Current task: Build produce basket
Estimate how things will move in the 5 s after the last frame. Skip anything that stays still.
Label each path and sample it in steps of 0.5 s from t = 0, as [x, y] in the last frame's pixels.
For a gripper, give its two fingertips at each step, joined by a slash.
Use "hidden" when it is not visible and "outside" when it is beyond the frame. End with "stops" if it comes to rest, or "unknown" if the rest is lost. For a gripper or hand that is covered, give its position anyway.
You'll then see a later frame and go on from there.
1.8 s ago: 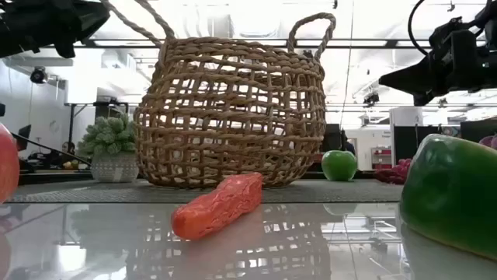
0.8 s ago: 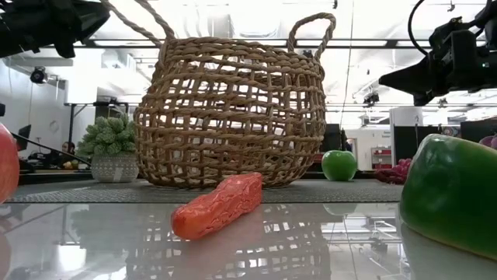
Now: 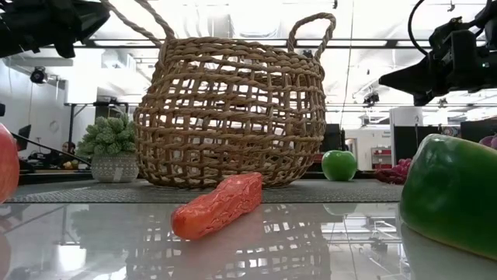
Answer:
left gripper: [109, 13]/[107, 9] [109, 13]/[107, 9] [109, 13]/[107, 9] [109, 13]/[107, 9] [109, 13]/[107, 9] [106, 7]/[104, 5] [107, 1]/[101, 0] [121, 2]/[102, 0] [112, 0]/[98, 0] [106, 0]/[93, 0] [105, 0]/[93, 0]
right gripper: [379, 82]/[381, 79] [379, 82]/[381, 79] [379, 82]/[381, 79] [379, 82]/[381, 79] [379, 82]/[381, 79] [382, 60]/[384, 56] [385, 35]/[387, 30] [374, 20]/[377, 16] [348, 30]/[350, 27] [330, 63]/[334, 64] [333, 91]/[337, 93]

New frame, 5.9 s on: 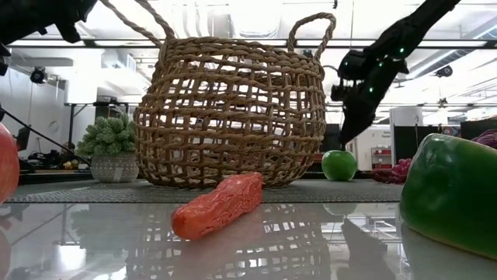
green apple: [339, 166] [334, 165] [328, 164] [323, 163] [319, 163] [319, 164] [317, 165] [317, 144] [320, 78] hidden hidden
right gripper: [339, 141]/[342, 145] [334, 142]/[340, 145] [330, 142]/[338, 145] [325, 143]/[335, 145] [328, 141]/[332, 142] [317, 150]/[323, 149] [313, 158]/[320, 156] [315, 138]/[322, 136] [321, 72]/[327, 68] outside outside

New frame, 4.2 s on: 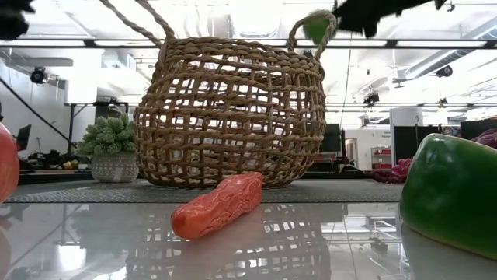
green apple: [318, 27] hidden hidden hidden hidden hidden hidden hidden hidden [186, 155] [180, 155]
right gripper: [321, 23]/[328, 17] outside outside outside outside outside outside outside outside [294, 0]/[300, 7] [307, 0]/[319, 1]

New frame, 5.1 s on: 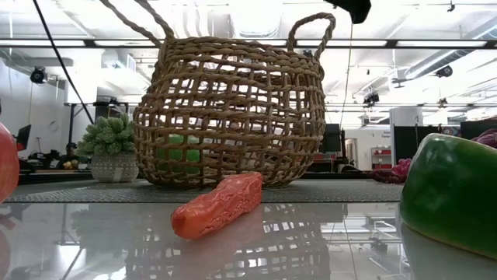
string of red onions: [452, 162] [452, 162] [452, 162] [452, 162] [452, 162] [452, 162] [453, 162] [455, 163] [429, 146] [383, 93] [361, 12]
right gripper: [309, 0]/[322, 0] [315, 17]/[332, 27] [351, 49]/[371, 56] [381, 93]/[402, 94] [388, 131]/[407, 129] [391, 164]/[407, 161] [395, 176]/[406, 174] [398, 184]/[405, 182] [368, 127]/[376, 128] [352, 33]/[358, 34] outside

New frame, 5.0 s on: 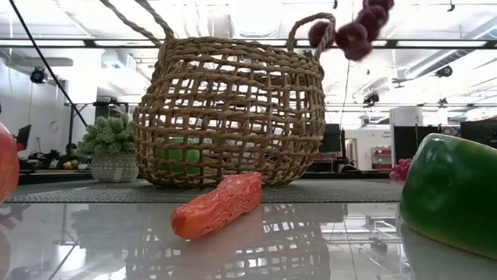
string of red onions: [361, 12] hidden hidden [258, 13] [252, 50] [259, 93] [250, 126] [244, 149] stops
right gripper: outside outside outside outside outside [231, 17]/[238, 21] [242, 20]/[252, 26] outside outside outside outside

